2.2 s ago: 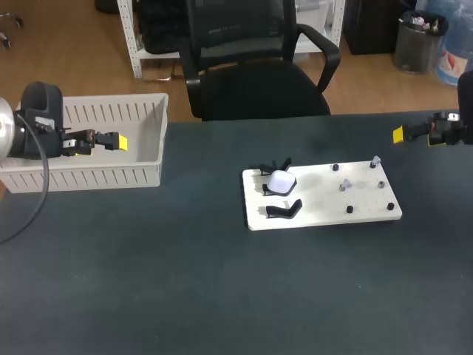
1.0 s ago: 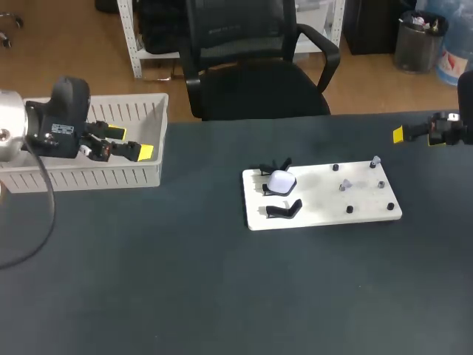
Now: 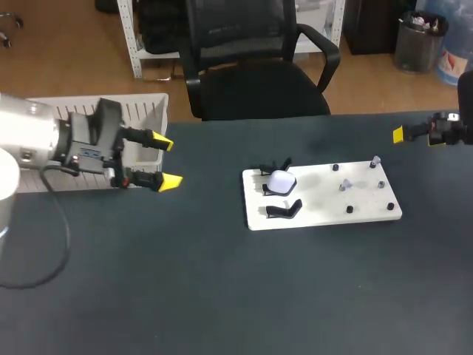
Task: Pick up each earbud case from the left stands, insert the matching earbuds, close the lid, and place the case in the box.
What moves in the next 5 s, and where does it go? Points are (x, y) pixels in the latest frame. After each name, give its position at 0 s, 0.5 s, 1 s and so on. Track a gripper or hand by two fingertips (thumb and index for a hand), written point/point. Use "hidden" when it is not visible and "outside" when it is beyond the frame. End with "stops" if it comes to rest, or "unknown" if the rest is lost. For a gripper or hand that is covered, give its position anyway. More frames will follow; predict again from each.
lavender earbud case: (282, 181) (282, 181) (282, 181) (282, 181) (282, 181) (282, 181) (282, 181) (282, 181) (282, 181) (282, 180) (277, 166)
robot's left gripper: (170, 146)/(178, 179) (221, 159)/(227, 193) (236, 164)/(241, 197) (237, 164)/(243, 196) (252, 166)/(262, 196) (267, 170)/(276, 196) (274, 175)/(281, 195) (277, 177)/(283, 195) (281, 179)/(285, 192) (282, 182)/(284, 189) (279, 167)/(281, 174)

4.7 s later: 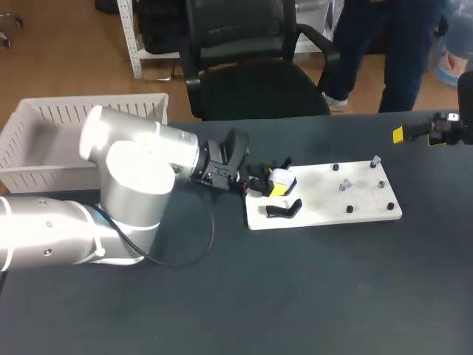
lavender earbud case: (282, 180) (273, 156) (298, 140) (320, 133) (324, 138) (316, 137) (307, 136) (303, 136) (306, 136) stops
hand on the left: outside outside (372, 33)/(366, 58) (330, 111)/(334, 117) (273, 92)/(272, 102) (264, 81)/(265, 91) (255, 70)/(259, 80) (247, 63)/(251, 73) (238, 61)/(242, 72) (236, 47)/(239, 55) outside
hand on the right: outside outside (441, 15)/(425, 31) (395, 75)/(375, 80) (310, 16)/(298, 24) outside outside outside outside outside outside
robot's left gripper: (282, 181)/(284, 188) (276, 157)/(278, 164) (300, 139)/(303, 148) (323, 133)/(324, 142) (328, 141)/(329, 151) (316, 139)/(318, 148) (308, 138)/(310, 147) (307, 137)/(309, 146) (309, 138)/(311, 147) (311, 140)/(313, 148) (309, 143)/(311, 151)
robot's right gripper: (397, 139)/(430, 141) (396, 139)/(429, 141) (352, 152)/(383, 149) (333, 153)/(362, 150) (335, 147)/(363, 145) (352, 145)/(380, 136) (374, 152)/(406, 139) (374, 157)/(407, 142) (374, 159)/(408, 144) (377, 164)/(411, 148) (381, 168)/(416, 153)

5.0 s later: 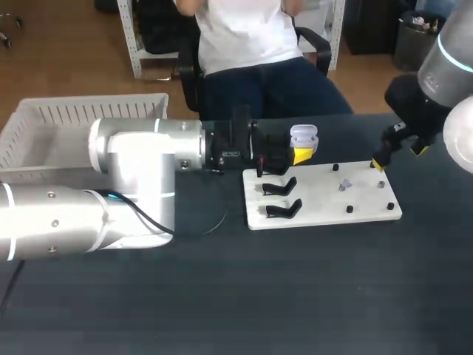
lavender earbud: hidden hidden (375, 160) (375, 160) (375, 160) (375, 160) (375, 160) (376, 160) (378, 160) (381, 154) (386, 145)
robot's right gripper: (381, 168)/(416, 153) (382, 170)/(417, 157) (367, 172)/(399, 159) (368, 169)/(398, 158) (374, 166)/(390, 160) (372, 165)/(386, 160) (371, 167)/(386, 162) (372, 167)/(385, 162) (375, 166)/(381, 164) (378, 158)/(385, 156) (383, 141)/(390, 139)

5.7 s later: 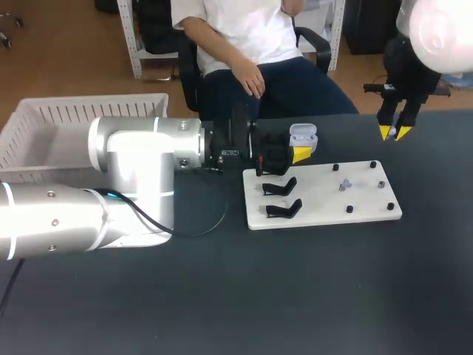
lavender earbud: (392, 132) (376, 132) (373, 130) (356, 123) (338, 125) (321, 127) (307, 128) (306, 130) (306, 131) (308, 133) (310, 135)
robot's right gripper: (387, 137)/(395, 138) (372, 134)/(380, 137) (373, 135)/(381, 138) (350, 127)/(358, 129) (331, 132)/(340, 135) (312, 129)/(320, 132) (307, 132)/(315, 135) (306, 134)/(314, 137) (306, 135)/(313, 137) (309, 137)/(317, 140) (309, 139)/(317, 142)

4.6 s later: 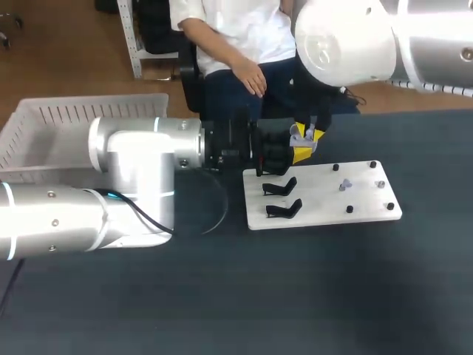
robot's right gripper: (309, 137)/(317, 140) (309, 140)/(317, 143) (310, 139)/(318, 142) (303, 136)/(322, 143) (300, 135)/(346, 148) (321, 146)/(372, 156) (325, 147)/(376, 159) (324, 147)/(376, 159) (340, 159)/(390, 166) (339, 169)/(385, 174) (335, 174)/(378, 178)

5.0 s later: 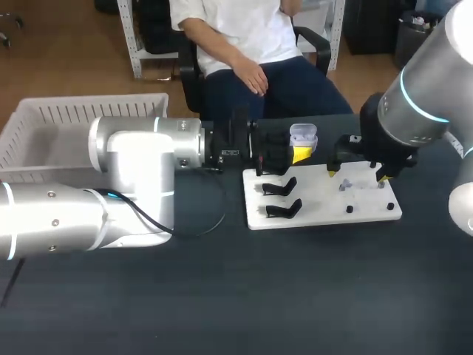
lavender earbud: (347, 184) (347, 184) (347, 184) (347, 184) (347, 184) (347, 184) (347, 184) (347, 185) (349, 184) (352, 182) (355, 180)
robot's right gripper: (335, 174)/(378, 178) (339, 185)/(381, 192) (337, 185)/(375, 193) (339, 187)/(367, 195) (341, 188)/(361, 193) (340, 189)/(356, 194) (341, 189)/(354, 193) (343, 189)/(352, 191) (344, 190)/(353, 193) (344, 190)/(351, 192) (350, 181)/(358, 182)

